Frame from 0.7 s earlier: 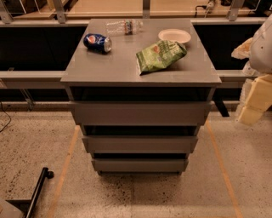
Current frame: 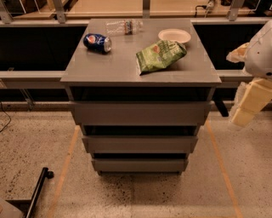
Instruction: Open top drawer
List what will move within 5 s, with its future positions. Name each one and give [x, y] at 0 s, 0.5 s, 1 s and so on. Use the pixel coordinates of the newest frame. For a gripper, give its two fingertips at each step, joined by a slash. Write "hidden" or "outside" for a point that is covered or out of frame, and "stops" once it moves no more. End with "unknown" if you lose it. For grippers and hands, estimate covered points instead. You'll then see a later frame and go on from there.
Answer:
robot gripper with yellow fingers: [227, 58]/[232, 127] [217, 65]/[221, 127] [207, 71]/[209, 127] [199, 76]/[200, 128] [194, 82]/[194, 131] [187, 89]/[185, 134] [182, 92]/[181, 133] [182, 94]/[181, 132] [185, 97]/[181, 133] [187, 100]/[181, 131] [187, 105]/[183, 122]

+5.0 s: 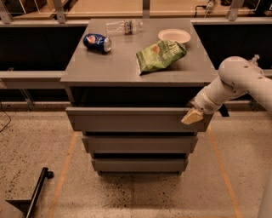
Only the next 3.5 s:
gray top drawer: [140, 113] [140, 115] [140, 115] [141, 119] [141, 122] [141, 127] [141, 131] [141, 131]
robot gripper with yellow fingers: [187, 105]/[183, 122] [185, 109]/[183, 124] [184, 109]/[180, 131] [188, 113]/[186, 146] [190, 120]/[189, 154] [192, 124]/[190, 157] [196, 130]/[196, 163] [195, 125]/[197, 161]

